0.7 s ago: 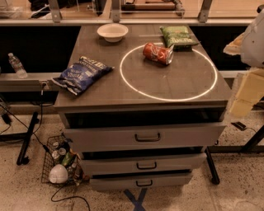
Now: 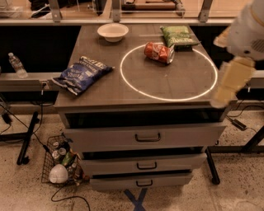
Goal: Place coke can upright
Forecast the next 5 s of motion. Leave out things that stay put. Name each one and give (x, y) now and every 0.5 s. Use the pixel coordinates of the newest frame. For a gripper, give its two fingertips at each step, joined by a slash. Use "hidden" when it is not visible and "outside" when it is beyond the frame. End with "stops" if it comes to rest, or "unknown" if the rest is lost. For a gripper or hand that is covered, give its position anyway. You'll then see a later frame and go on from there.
red coke can: (159, 53) (158, 53) (158, 53) (159, 53) (159, 53) (159, 54) (158, 54) (159, 53) (159, 53) (160, 52) (156, 48)
robot gripper: (217, 105)/(215, 42) (185, 75)/(193, 27) (171, 65)/(182, 23) (163, 64)/(175, 26) (151, 61)/(167, 32) (145, 61)/(163, 34) (143, 63)/(162, 37) (144, 65)/(163, 40) (148, 63)/(161, 44) (152, 60)/(160, 47) (148, 55)/(156, 43)

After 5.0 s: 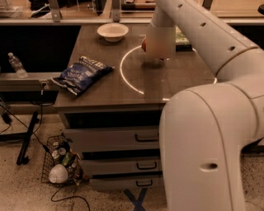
red coke can: (156, 48) (149, 39) (142, 33) (140, 34) (139, 37) (138, 39) (141, 41) (145, 47) (147, 52) (150, 55) (150, 56)
robot gripper: (148, 55)/(156, 43) (140, 47)/(147, 32) (132, 40)/(139, 26) (131, 41)/(137, 27) (130, 43)/(136, 29) (130, 45)/(136, 30) (133, 48)/(138, 33) (137, 53)/(142, 38) (139, 57)/(145, 43) (141, 60)/(148, 46) (147, 62)/(161, 42)

